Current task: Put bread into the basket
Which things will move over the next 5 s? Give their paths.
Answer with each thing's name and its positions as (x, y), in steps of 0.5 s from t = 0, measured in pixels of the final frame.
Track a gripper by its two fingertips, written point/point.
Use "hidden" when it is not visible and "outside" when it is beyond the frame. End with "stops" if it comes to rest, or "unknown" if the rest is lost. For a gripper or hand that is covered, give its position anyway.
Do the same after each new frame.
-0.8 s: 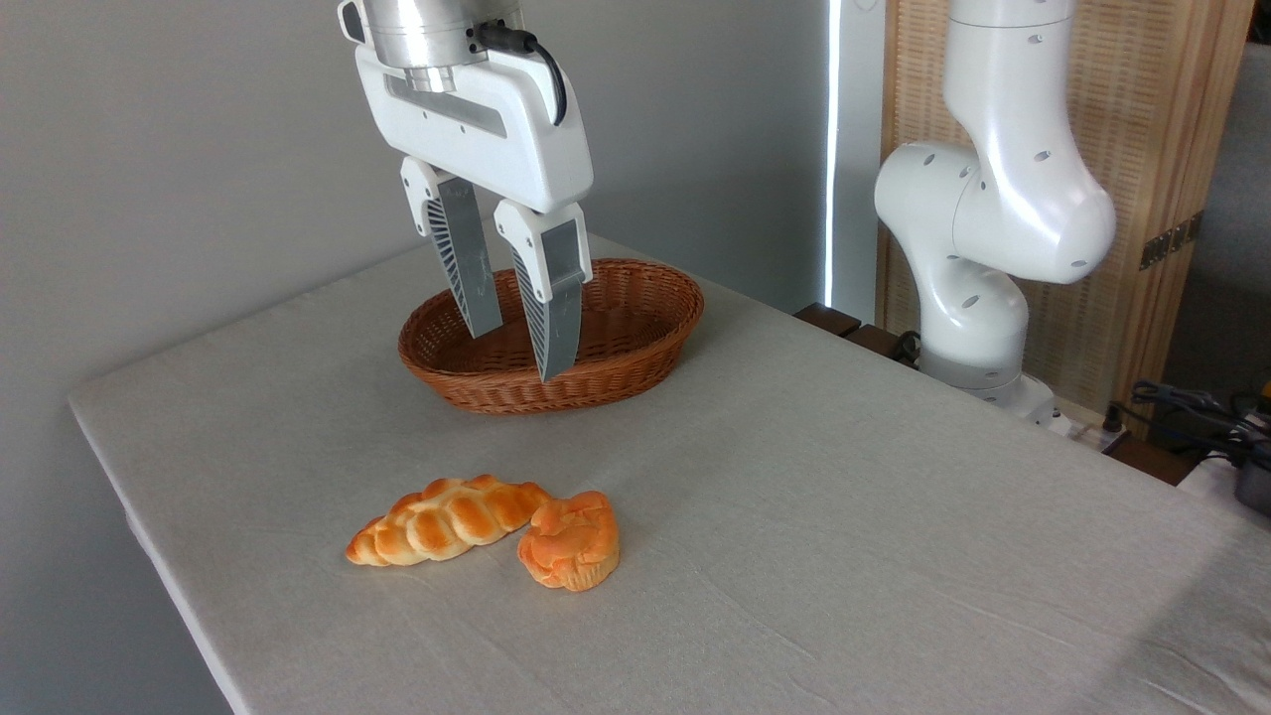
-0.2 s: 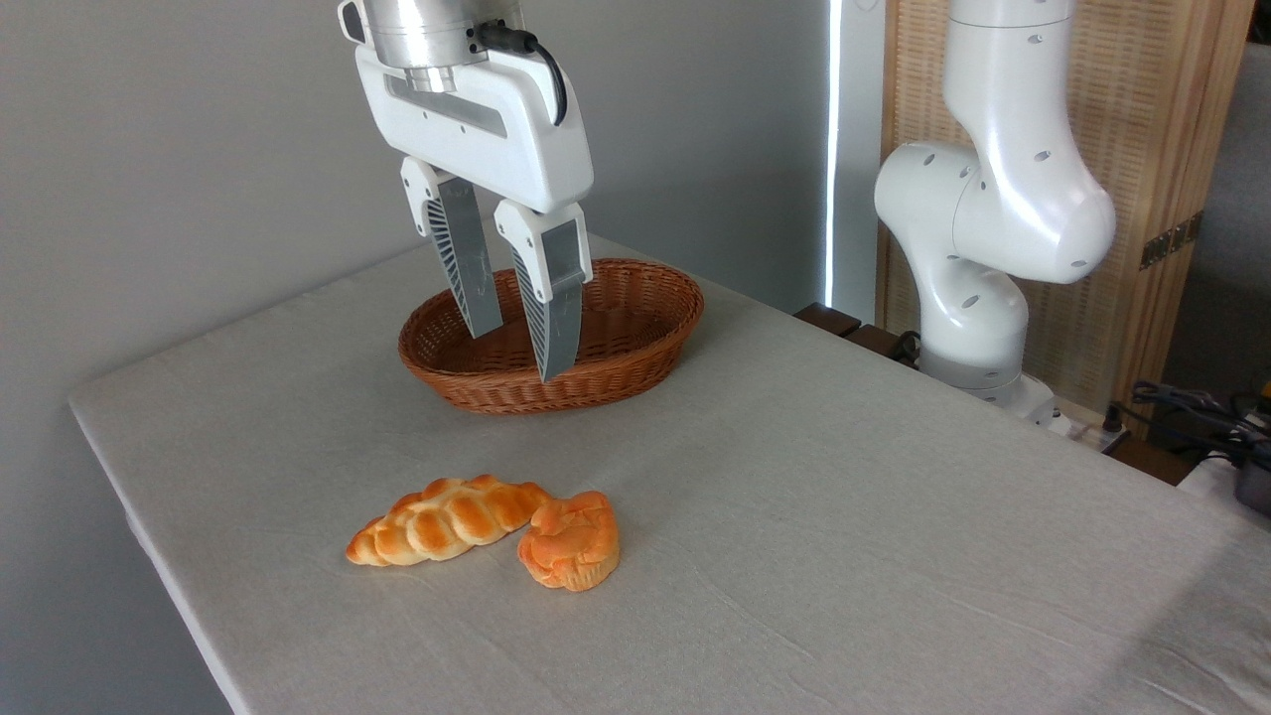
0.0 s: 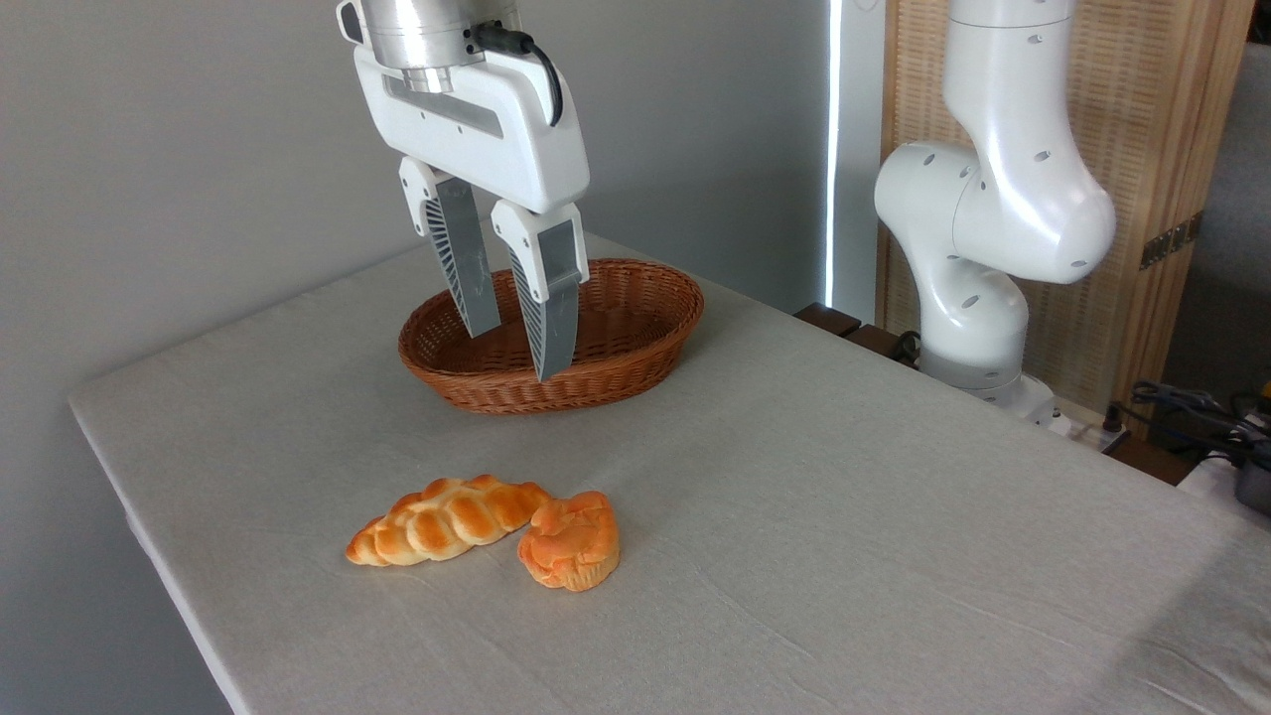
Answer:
long braided bread loaf: (449, 522) (449, 522) (449, 522) (446, 516) (443, 510) (441, 506) (419, 485) (415, 394) (469, 309) (496, 328) (510, 345)
white gripper with gray fingers: (483, 334)/(548, 379) (433, 419)/(481, 471) (447, 485)/(471, 544) (445, 491)/(465, 544) (442, 497)/(460, 544) (441, 500)/(454, 537) (420, 477)/(431, 501) (416, 381)/(429, 401) (465, 298)/(480, 316) (486, 316)/(505, 337) (460, 314)/(481, 350)

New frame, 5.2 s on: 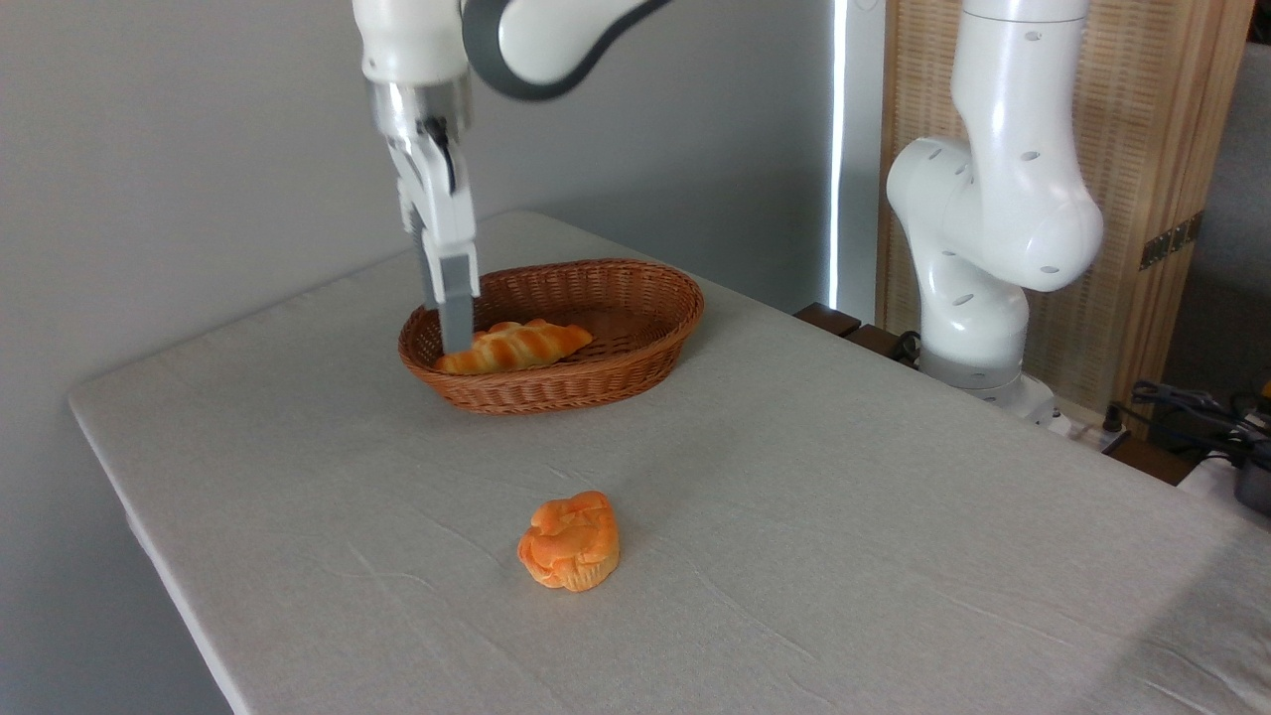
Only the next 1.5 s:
white gripper with gray fingers: (437, 308)/(459, 353) (455, 290)/(500, 334) (465, 314)/(530, 360) (463, 314)/(529, 360)

